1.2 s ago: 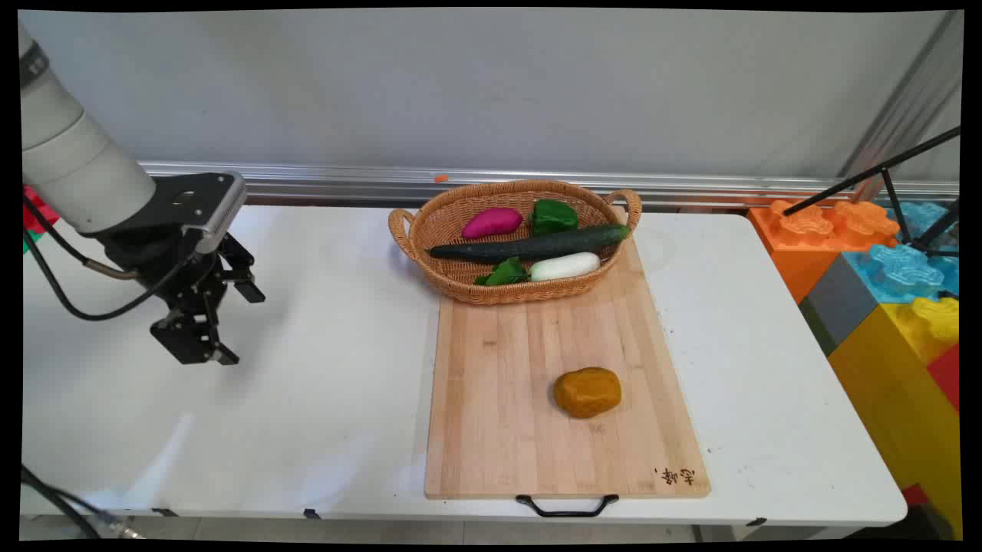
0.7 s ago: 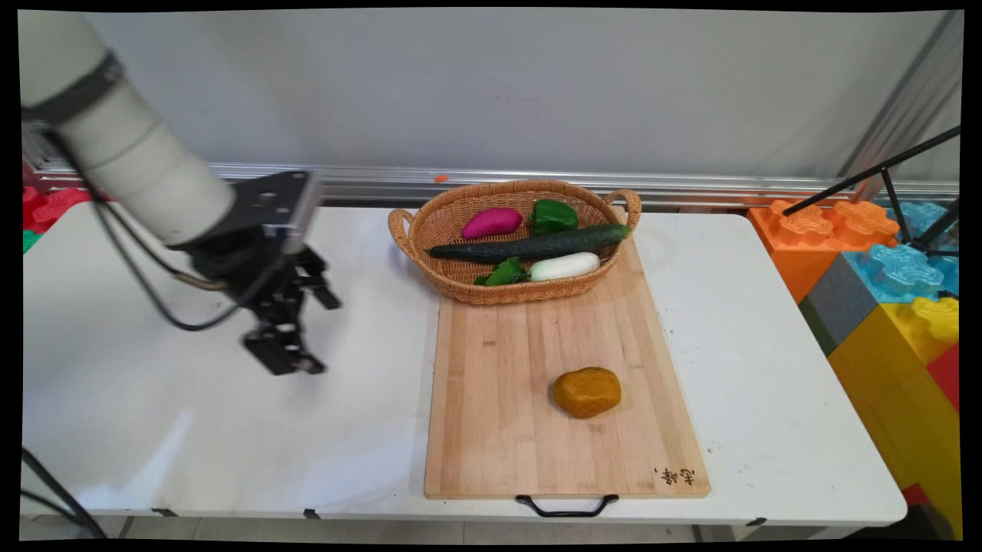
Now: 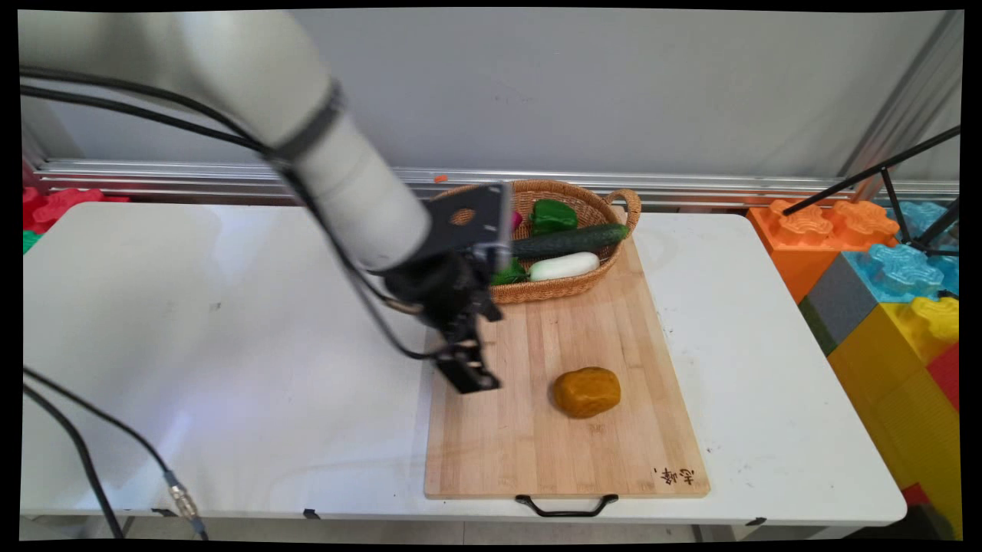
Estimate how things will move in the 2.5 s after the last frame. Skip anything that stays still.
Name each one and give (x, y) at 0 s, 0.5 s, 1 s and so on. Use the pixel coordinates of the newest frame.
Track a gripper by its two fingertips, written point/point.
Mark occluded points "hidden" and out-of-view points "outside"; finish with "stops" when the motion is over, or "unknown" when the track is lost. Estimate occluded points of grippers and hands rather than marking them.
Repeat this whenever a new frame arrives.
yellow-brown potato: (586, 393) (586, 393) (586, 392) (585, 389) (586, 357) (557, 274)
robot gripper: (496, 385)/(497, 317) (578, 400)/(576, 333) (593, 415)/(587, 353) (595, 406)/(586, 366) (598, 373)/(586, 336) (571, 288)/(559, 255)

